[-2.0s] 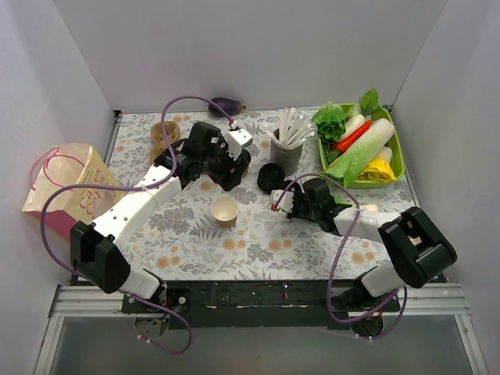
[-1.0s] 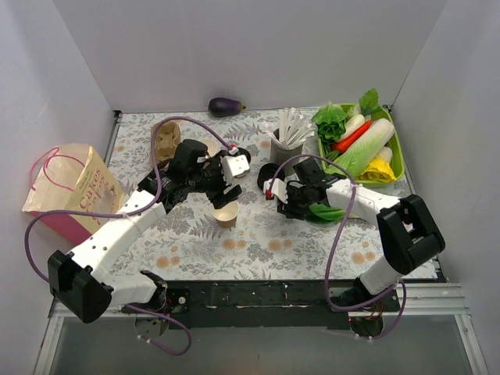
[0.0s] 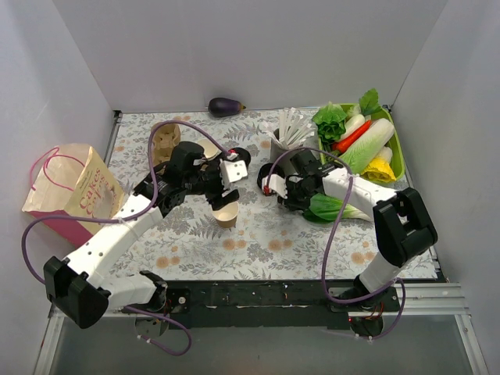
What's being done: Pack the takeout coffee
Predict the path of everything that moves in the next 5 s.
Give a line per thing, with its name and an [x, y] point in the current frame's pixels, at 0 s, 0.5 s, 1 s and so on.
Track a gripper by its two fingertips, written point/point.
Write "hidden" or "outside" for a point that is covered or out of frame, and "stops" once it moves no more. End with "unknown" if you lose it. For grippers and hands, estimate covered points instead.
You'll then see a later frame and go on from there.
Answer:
black cup lid: [270, 175] [270, 178] [267, 186] [276, 184] [280, 183] [230, 168] [218, 192] [217, 194] [216, 199] stops
robot's left gripper: [233, 176]/[239, 198] [259, 185]/[255, 211] [276, 193]/[269, 212] [275, 185]/[271, 199] [272, 188]/[270, 195] [226, 169]/[230, 174] [214, 193]/[218, 194] [215, 195]/[218, 195] [213, 198]/[217, 198] [210, 201]/[217, 201] [209, 200]/[217, 200]
robot's right gripper: [290, 209]/[290, 207] [278, 208]/[278, 206] [274, 198]/[274, 196] [273, 199]/[273, 197] [275, 196]/[275, 189] [288, 168]/[298, 149] [271, 191]/[280, 170] [258, 199]/[267, 182] [245, 200]/[255, 189] [239, 202]/[249, 192] [237, 204]/[247, 194]

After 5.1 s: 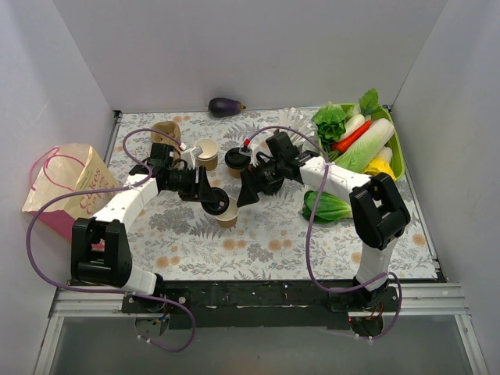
black cup lid: [215, 201] [217, 202] [219, 204] [220, 204] [222, 206] [223, 207] [224, 207] [223, 207] [224, 208] stops
robot's left gripper: [208, 200]/[217, 200] [211, 202]/[221, 202] [215, 206]/[226, 206] [212, 205]/[231, 205] [214, 204]/[234, 206] [218, 206]/[237, 210] [215, 195]/[235, 202] [213, 192]/[234, 200] [216, 194]/[236, 202] [219, 199]/[238, 206] [214, 187]/[233, 192]

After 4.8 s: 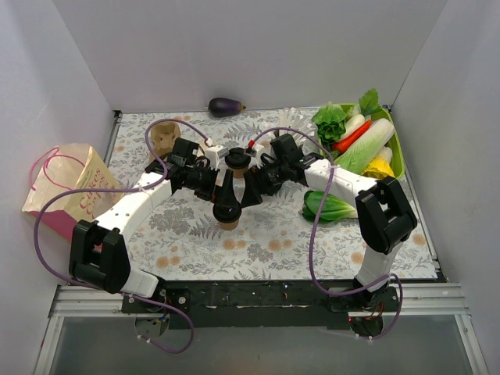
robot's left gripper: [219, 197]/[238, 204] [208, 200]/[223, 197] [217, 217]/[227, 208] [217, 223]/[227, 210] [218, 227]/[227, 213] [222, 230]/[227, 214] [223, 226]/[225, 212] [221, 225]/[225, 211] [218, 224]/[225, 212] [217, 209]/[225, 202] [218, 206]/[226, 200]
robot's right gripper: [241, 205]/[251, 195] [237, 208]/[243, 200] [234, 211]/[240, 209] [232, 210]/[238, 209] [232, 210]/[240, 209] [233, 213]/[240, 211] [233, 212]/[241, 211] [233, 212]/[241, 210] [235, 214]/[241, 213] [232, 222]/[239, 218] [230, 220]/[237, 214]

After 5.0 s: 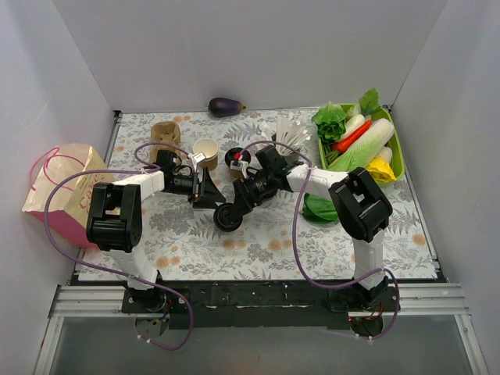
brown paper cup: [228, 218] [224, 216] [223, 216] [223, 216] [223, 216] [224, 216] [223, 214] [226, 208] [237, 187] [240, 177] [239, 177]
black cup lid: [227, 217] [223, 213] [222, 212] [222, 212] [223, 212] [223, 213] [223, 210] [226, 203] [236, 182] [240, 173] [239, 172]
robot's left gripper: [218, 206]/[226, 200] [208, 188]/[222, 187] [184, 172]/[202, 179] [205, 183]/[205, 210] [226, 198]/[223, 227] [227, 197]/[226, 224] [228, 199]/[229, 219] [231, 193]/[233, 211] [240, 171]/[244, 188] [241, 159]/[247, 180] [240, 145]/[250, 166]
robot's right gripper: [230, 219]/[237, 213] [231, 212]/[239, 202] [248, 207]/[253, 187] [273, 219]/[276, 195] [280, 218]/[285, 194] [281, 216]/[286, 193] [282, 215]/[287, 192] [284, 216]/[289, 194] [287, 217]/[294, 195] stops

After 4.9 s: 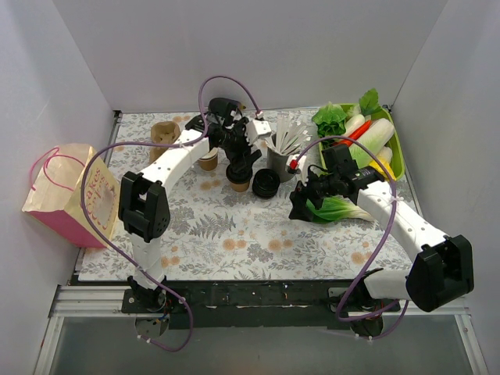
robot's left gripper: [242, 147]/[251, 168] [147, 109]/[172, 115] [150, 134]/[168, 134] [152, 131]/[167, 132] [156, 136]/[170, 136] [156, 136]/[170, 136] [156, 137]/[170, 137] [157, 140]/[170, 140] [157, 140]/[170, 140] stops
robot's right gripper: [289, 216]/[297, 194] [289, 214]/[298, 193] [289, 215]/[299, 196] [291, 214]/[302, 196] [292, 213]/[303, 195] [293, 212]/[304, 195] stops

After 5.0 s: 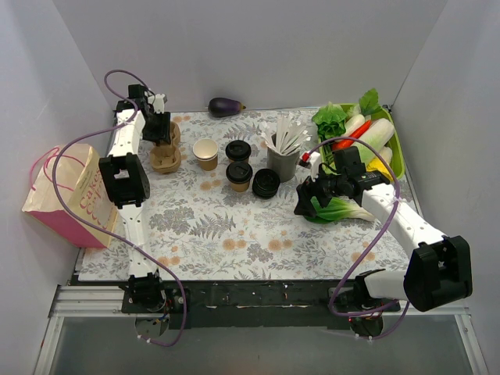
cardboard cup carrier: [165, 146] [165, 143] [162, 133] [187, 141] [244, 190] [288, 231] [312, 248] stops
robot's left gripper: [160, 142]/[170, 142] [161, 141]/[170, 141] [159, 131]/[167, 132] [168, 122]/[176, 124] [249, 222]/[250, 231] [295, 249]/[294, 258] [320, 233]/[318, 260] [258, 142]/[274, 169] [103, 123]/[140, 132] [45, 149]/[87, 154] [61, 169]/[98, 172]
robot's right gripper: [294, 211]/[307, 194] [295, 211]/[307, 195] [295, 210]/[308, 194] [297, 208]/[310, 193] [321, 150]/[341, 137] [350, 128]/[373, 123] [367, 120]/[391, 117] [356, 120]/[375, 117] [299, 150]/[312, 139] [283, 162]/[294, 151] [283, 167]/[294, 157]

